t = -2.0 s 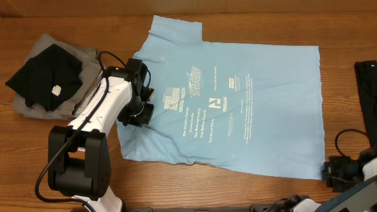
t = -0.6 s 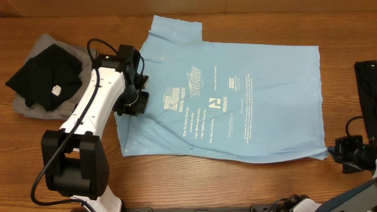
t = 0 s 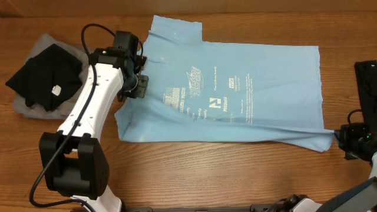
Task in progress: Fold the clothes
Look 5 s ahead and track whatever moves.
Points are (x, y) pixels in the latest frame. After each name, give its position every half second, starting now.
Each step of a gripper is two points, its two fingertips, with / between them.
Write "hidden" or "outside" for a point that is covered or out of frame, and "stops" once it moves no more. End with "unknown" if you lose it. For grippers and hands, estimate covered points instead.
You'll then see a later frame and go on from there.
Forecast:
light blue T-shirt: (224, 91) (224, 88) (224, 87) (223, 87) (223, 87) (219, 87) (212, 89) (210, 89) (208, 91) stops
robot's left gripper: (135, 92)/(135, 92) (134, 80)/(134, 80) (131, 73)/(131, 73) (115, 80)/(131, 82) (116, 109)/(134, 108) (127, 123)/(131, 123) (114, 126)/(115, 126) (114, 126)/(114, 126) (111, 130)/(116, 129) (103, 123)/(116, 120) (129, 86)/(144, 87)
robot's right gripper: (336, 131)/(336, 131) (332, 115)/(332, 115) (329, 110)/(329, 110) (330, 103)/(331, 120) (314, 123)/(317, 141) (315, 126)/(318, 144) (301, 127)/(309, 144) (303, 140)/(304, 143) (311, 137)/(317, 148) (316, 121)/(322, 133) (314, 106)/(320, 118)

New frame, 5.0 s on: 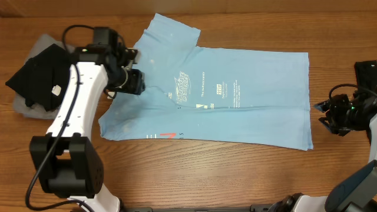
robot's left gripper: (129, 86)/(144, 87) (147, 86)/(159, 87) (152, 81)/(164, 84) (152, 84)/(163, 87) (161, 90)/(161, 90) (159, 78)/(167, 81) (155, 91)/(159, 92) (159, 80)/(159, 80) (159, 76)/(169, 79) (124, 79)/(136, 80) (133, 90)/(135, 90)
robot's right gripper: (314, 106)/(320, 118) (314, 106)/(320, 118) (311, 105)/(317, 117) (307, 104)/(313, 116) (307, 104)/(313, 116) (307, 104)/(313, 116) (307, 105)/(314, 116) (307, 105)/(314, 117) (307, 105)/(314, 117) (304, 120)/(313, 135) (300, 126)/(309, 141)

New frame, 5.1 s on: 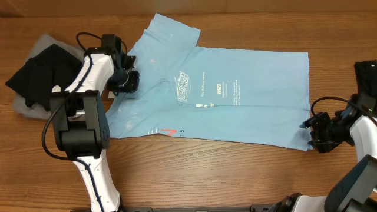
light blue T-shirt: (209, 91) (207, 91) (207, 91) (207, 91) (207, 91) (207, 91) (207, 91) (207, 91) (207, 91) (207, 97) (209, 107)
robot's left gripper: (133, 90)/(134, 90) (120, 90)/(126, 89) (120, 85)/(133, 82) (102, 59)/(125, 57) (84, 61)/(120, 60) (106, 124)/(132, 116) (109, 142)/(121, 133) (116, 138)/(117, 138) (117, 139)/(118, 138) (119, 153)/(120, 153) (123, 168)/(124, 168)
robot's right gripper: (300, 126)/(309, 142) (301, 129)/(311, 145) (297, 139)/(304, 153) (313, 134)/(319, 148) (322, 108)/(328, 125) (307, 123)/(314, 138) (297, 127)/(304, 139) (295, 130)/(302, 142) (297, 138)/(300, 146) (303, 147)/(303, 147) (313, 152)/(313, 152)

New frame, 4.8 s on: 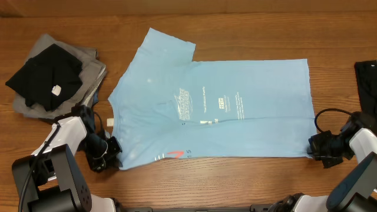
light blue T-shirt: (208, 106) (210, 107) (211, 108) (211, 108) (211, 108) (211, 108) (211, 108) (213, 109) (214, 111) (215, 113) (216, 114)
robot's left gripper: (121, 167)/(121, 167) (118, 172)/(131, 161) (102, 119)/(125, 104) (113, 55)/(139, 51) (132, 51)/(153, 49) (140, 47)/(156, 46) (152, 49)/(152, 49) (147, 39)/(147, 39) (155, 49)/(155, 49) (152, 69)/(152, 69) (151, 76)/(151, 76)
robot's right gripper: (310, 153)/(310, 153) (313, 149)/(317, 156) (337, 92)/(341, 107) (312, 64)/(322, 79) (299, 76)/(310, 92) (298, 87)/(309, 101) (303, 84)/(314, 97) (317, 58)/(329, 69) (304, 60)/(316, 70) (304, 56)/(316, 65) (298, 59)/(310, 67)

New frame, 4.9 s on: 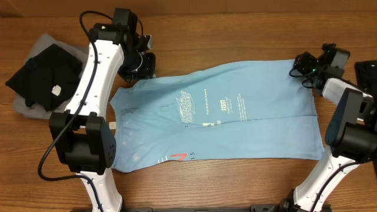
light blue T-shirt: (216, 114) (216, 114) (216, 114) (216, 115) (216, 117) (216, 119) (216, 120) (216, 120) (216, 118) (217, 117) (216, 122)
robot's left gripper: (151, 76)/(151, 76) (151, 76)/(151, 76) (151, 76)/(151, 76) (148, 77)/(148, 77) (140, 78)/(140, 78) (141, 73)/(142, 73) (147, 73)/(148, 73) (148, 72)/(148, 72) (148, 72)/(148, 72) (148, 73)/(148, 73) (143, 85)/(143, 85)
robot's right gripper: (297, 58)/(309, 67) (300, 60)/(311, 67) (302, 64)/(305, 66) (315, 62)/(317, 64) (327, 71)/(328, 72) (308, 56)/(317, 64) (291, 59)/(302, 66) (296, 64)/(299, 66) (300, 69)/(300, 69) (323, 60)/(323, 60) (318, 78)/(318, 78)

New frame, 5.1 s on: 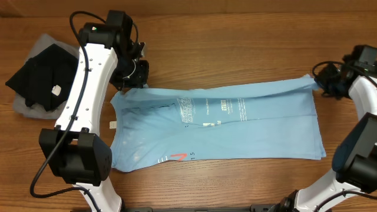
robot's left gripper: (141, 86)/(141, 86) (134, 91)/(135, 91) (130, 96)/(133, 96) (126, 96)/(140, 96) (135, 92)/(150, 91) (144, 96)/(154, 97) (145, 98)/(151, 99) (145, 99)/(150, 99) (144, 91)/(144, 91) (151, 108)/(151, 108) (168, 134)/(168, 134)
robot's right gripper: (321, 82)/(321, 82) (328, 95)/(328, 95) (326, 105)/(326, 105) (321, 109)/(332, 121) (311, 98)/(319, 111) (313, 83)/(320, 94) (308, 82)/(316, 93) stops

